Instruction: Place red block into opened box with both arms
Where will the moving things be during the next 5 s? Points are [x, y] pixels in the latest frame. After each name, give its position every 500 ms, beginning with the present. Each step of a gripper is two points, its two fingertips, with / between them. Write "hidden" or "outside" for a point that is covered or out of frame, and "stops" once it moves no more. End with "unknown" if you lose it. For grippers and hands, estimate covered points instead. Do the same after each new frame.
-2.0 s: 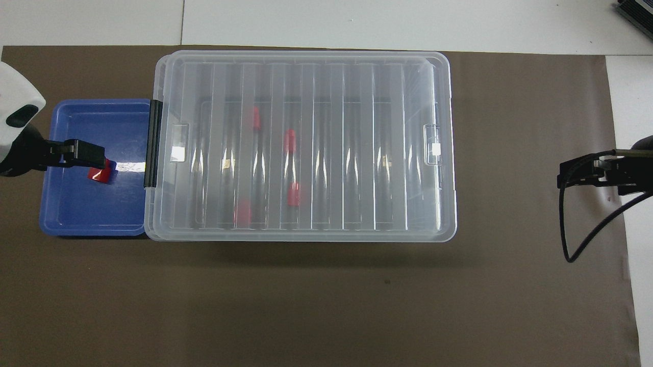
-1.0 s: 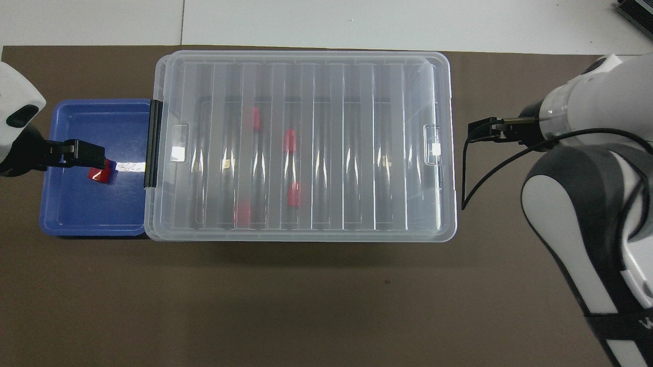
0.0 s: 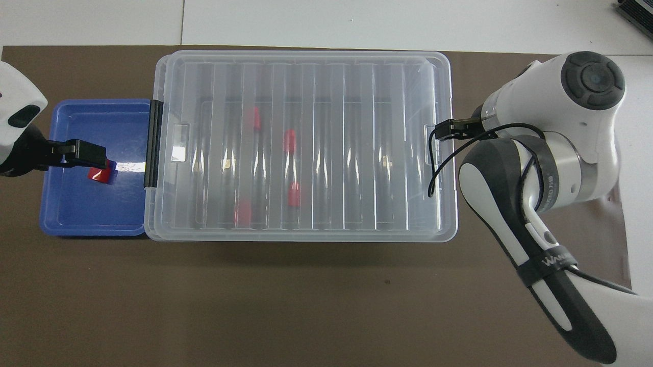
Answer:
clear ribbed plastic lid: [306, 145] [325, 145] [347, 145] [366, 146] [381, 146] [396, 146] stops
small red block: [100, 170] [100, 170] [100, 170] [100, 170] [100, 170] [100, 170] [100, 170] [103, 170] [88, 160] [89, 147] [142, 134]
robot's left gripper: [100, 161]/[45, 163] [87, 157]/[32, 162] [82, 151]/[29, 157] [86, 162]/[40, 166] [105, 163]/[64, 166] [106, 167]/[68, 169] [115, 170]/[79, 170] [114, 174]/[93, 174] [97, 164]/[83, 165] [97, 148]/[82, 150] [148, 133]/[133, 140]
robot's right gripper: [485, 134]/[444, 136] [506, 133]/[463, 137] [527, 136]/[483, 137] [549, 140]/[504, 140] [566, 146]/[519, 144] [582, 149]/[534, 147] [595, 152]/[546, 149] [595, 146]/[545, 142] [634, 166]/[577, 157] [629, 185]/[573, 177] [628, 185]/[572, 177]

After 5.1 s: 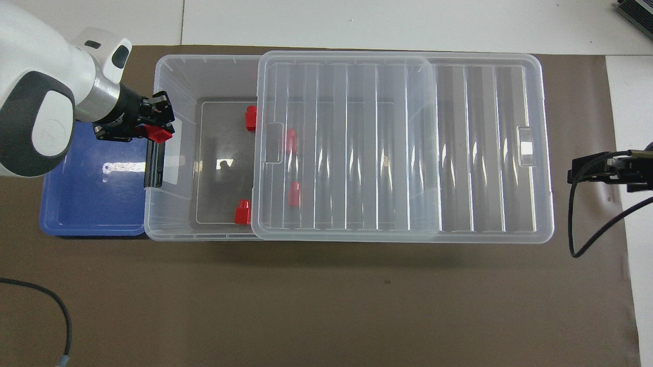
clear ribbed plastic lid: [401, 146] [401, 146] [401, 146] [401, 146] [401, 146] [401, 146] [401, 146] [401, 146] [401, 146] [401, 146] [385, 145]
small red block: [157, 131] [198, 143] [228, 155] stops
robot's left gripper: [168, 127]/[154, 134] [209, 142]/[196, 147] [235, 156]/[222, 160] [236, 155]/[224, 159] [241, 154]/[212, 163] [230, 150]/[192, 162] [193, 147]/[150, 164] [132, 153]/[78, 171] [90, 161]/[32, 171] [80, 165]/[20, 169] [78, 165]/[19, 169]
robot's right gripper: [628, 185]/[572, 177] [628, 185]/[572, 177] [628, 185]/[572, 177] [628, 185]/[572, 177] [628, 185]/[572, 177] [628, 185]/[572, 177] [628, 185]/[572, 177] [611, 178]/[587, 177] [610, 153]/[609, 153] [575, 135]/[574, 135] [534, 127]/[533, 127]

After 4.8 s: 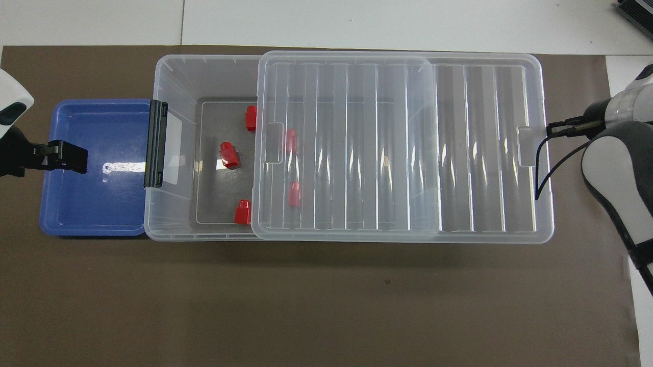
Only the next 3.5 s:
clear ribbed plastic lid: [401, 146] [363, 144] [333, 145] [315, 145] [305, 145] stops
robot's right gripper: [551, 130]/[551, 130] [510, 125]/[510, 125] [481, 128]/[481, 128] [457, 132]/[457, 132] [454, 133]/[453, 133] [525, 127]/[490, 131] [618, 163]/[562, 160] [620, 174]/[564, 171]

